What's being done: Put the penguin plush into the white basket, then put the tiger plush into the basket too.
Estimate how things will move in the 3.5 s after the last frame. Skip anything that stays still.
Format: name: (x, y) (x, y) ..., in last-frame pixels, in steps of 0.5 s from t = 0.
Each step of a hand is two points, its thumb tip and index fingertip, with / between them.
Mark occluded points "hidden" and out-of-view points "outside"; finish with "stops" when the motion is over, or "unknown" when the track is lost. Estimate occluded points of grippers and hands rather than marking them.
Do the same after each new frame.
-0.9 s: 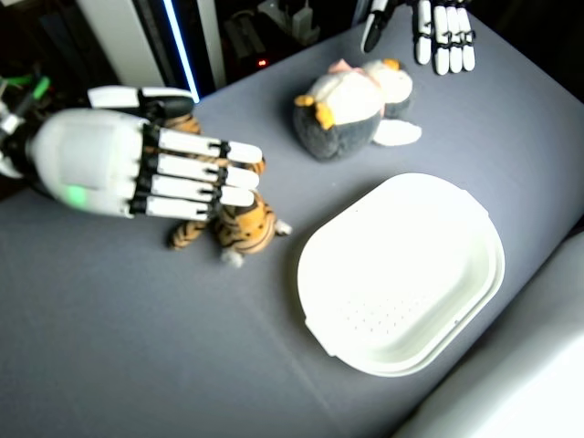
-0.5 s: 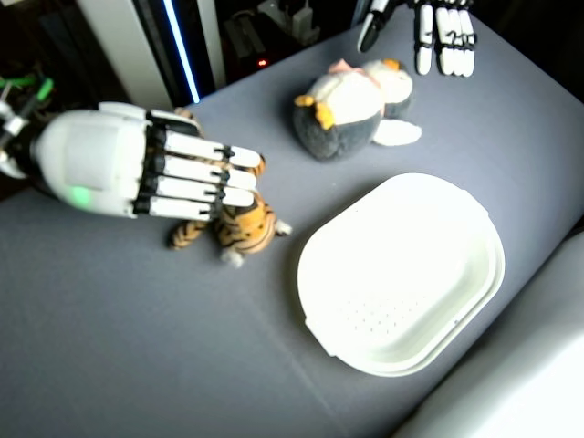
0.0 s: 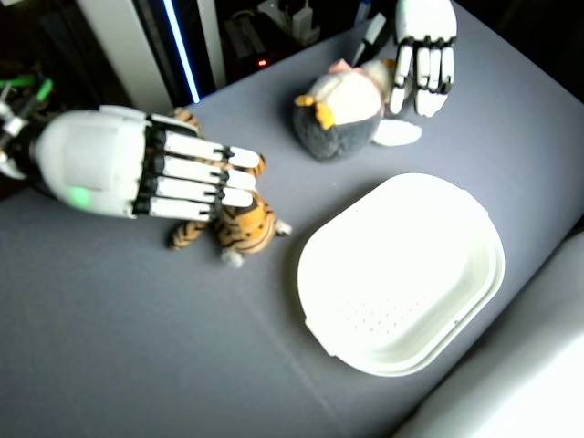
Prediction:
grey and white penguin plush: (354, 108) (365, 99) (420, 145) (453, 177) (455, 184) stops
orange striped tiger plush: (224, 194) (224, 194) (224, 194) (224, 194) (224, 195) (223, 197) (227, 196) (320, 233)
left robot hand: (198, 130)/(258, 160) (198, 132)/(257, 162) (200, 135)/(259, 164) (197, 130)/(256, 143) (193, 126)/(248, 122) (200, 146)/(247, 157) (213, 153)/(245, 169) (309, 180)/(344, 194)
right robot hand: (354, 65)/(394, 112) (381, 53)/(400, 97) (425, 97)/(472, 140) (433, 110)/(499, 142) (400, 82)/(467, 94) (386, 60)/(447, 67) (388, 58)/(447, 64) (390, 62)/(442, 67)

